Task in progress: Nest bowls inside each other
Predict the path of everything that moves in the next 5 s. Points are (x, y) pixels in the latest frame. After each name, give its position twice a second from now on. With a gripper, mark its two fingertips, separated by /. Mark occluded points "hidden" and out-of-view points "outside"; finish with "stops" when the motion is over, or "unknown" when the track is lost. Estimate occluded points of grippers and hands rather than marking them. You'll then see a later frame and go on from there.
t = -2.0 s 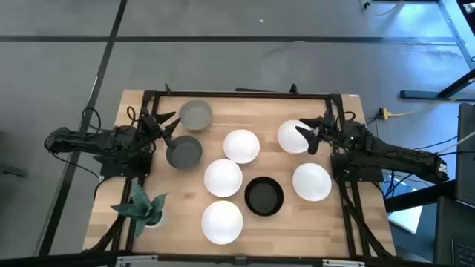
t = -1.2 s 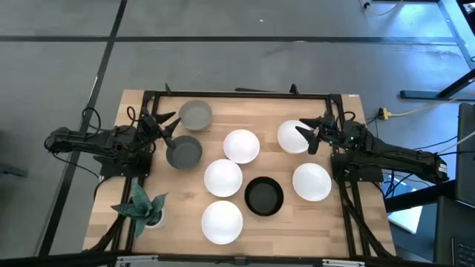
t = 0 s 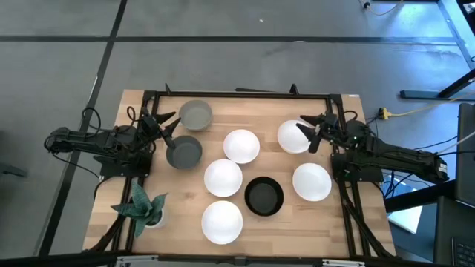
white bowl: (295, 136) (295, 136) (295, 136) (295, 136) (295, 136) (295, 136) (295, 136) (276, 127) (250, 134) (244, 140) (243, 142)
robot's right gripper: (296, 124)/(300, 117) (296, 124)/(300, 118) (293, 138)/(298, 131) (287, 153)/(292, 146) (287, 156)/(292, 149) (289, 155)/(291, 151) (289, 154)/(289, 154) (268, 143)/(268, 142) (243, 152)/(243, 152) (241, 159)/(241, 158) (240, 161)/(240, 156)

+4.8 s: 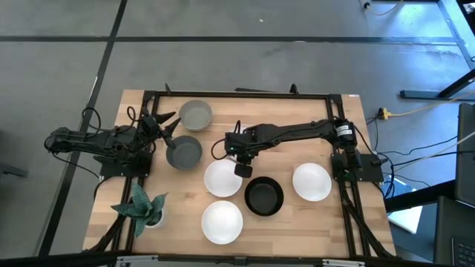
white bowl: (312, 182) (312, 182) (312, 182) (312, 182) (312, 182) (311, 183) (310, 184) (302, 178) (294, 172) (279, 161) (260, 146)
robot's right gripper: (240, 160)/(240, 157) (240, 159)/(242, 149) (261, 146)/(265, 133) (289, 155)/(295, 144) (308, 172)/(314, 163) (314, 173)/(322, 164) (316, 176)/(320, 172) (317, 177)/(318, 176) (305, 166)/(305, 166) (289, 145)/(289, 145) (264, 129)/(264, 129)

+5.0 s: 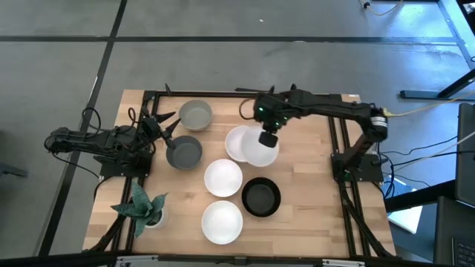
white bowl: (260, 146) (249, 139) (246, 140) (245, 142) stops
robot's left gripper: (176, 112)/(181, 118) (176, 112)/(181, 118) (176, 112)/(181, 118) (176, 112)/(181, 118) (176, 112)/(181, 118) (179, 116)/(183, 122) (183, 119)/(186, 126) (202, 134)/(203, 141) (215, 149)/(216, 156) (212, 159)/(214, 165) (212, 163)/(214, 169)
robot's right gripper: (264, 129)/(264, 129) (254, 123)/(254, 123) (251, 126)/(252, 125) (250, 128)/(250, 127) (244, 126)/(245, 122) (247, 123)/(247, 114) (275, 123)/(276, 113) (287, 136)/(288, 127) stops

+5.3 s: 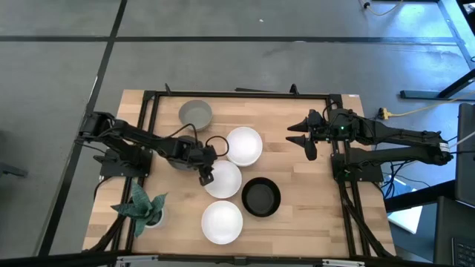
white bowl: (223, 179) (222, 176) (228, 162) (235, 146) (241, 146) (245, 139) (244, 142) stops
robot's left gripper: (212, 164)/(214, 169) (216, 161)/(216, 161) (222, 148)/(222, 148) (230, 125)/(230, 125) (238, 128)/(238, 128) (242, 120)/(242, 120) (239, 126)/(239, 126) (244, 124)/(244, 126) (245, 124)/(246, 127) (241, 119)/(242, 127) (230, 150)/(229, 159)

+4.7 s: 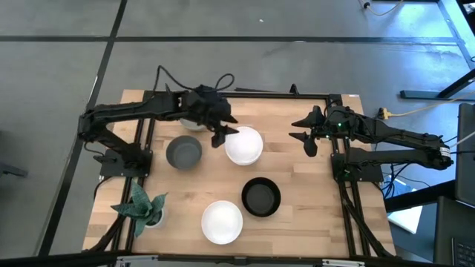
white bowl: (222, 222) (222, 222) (222, 222) (222, 223) (222, 223) (222, 223) (229, 201) (237, 173) (245, 144) (243, 141) (240, 144)
robot's left gripper: (237, 123)/(238, 132) (224, 163)/(223, 172) (222, 189)/(221, 198) (226, 200)/(225, 208) (225, 200)/(225, 208) (226, 201)/(226, 204) (224, 194)/(224, 194) (242, 162)/(242, 162) (241, 124)/(241, 124) (234, 125)/(234, 125) (231, 129)/(232, 130)

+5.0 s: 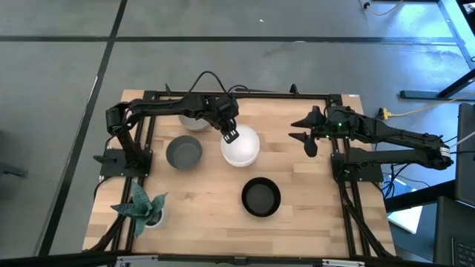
robot's left gripper: (231, 129)/(232, 130) (234, 127)/(235, 129) (231, 115)/(232, 117) (204, 109)/(205, 111) (206, 115)/(208, 117) (206, 115)/(208, 117) (205, 115)/(211, 120) (208, 116)/(213, 122) (202, 120)/(208, 125) (203, 123)/(208, 128) (204, 124)/(207, 128)

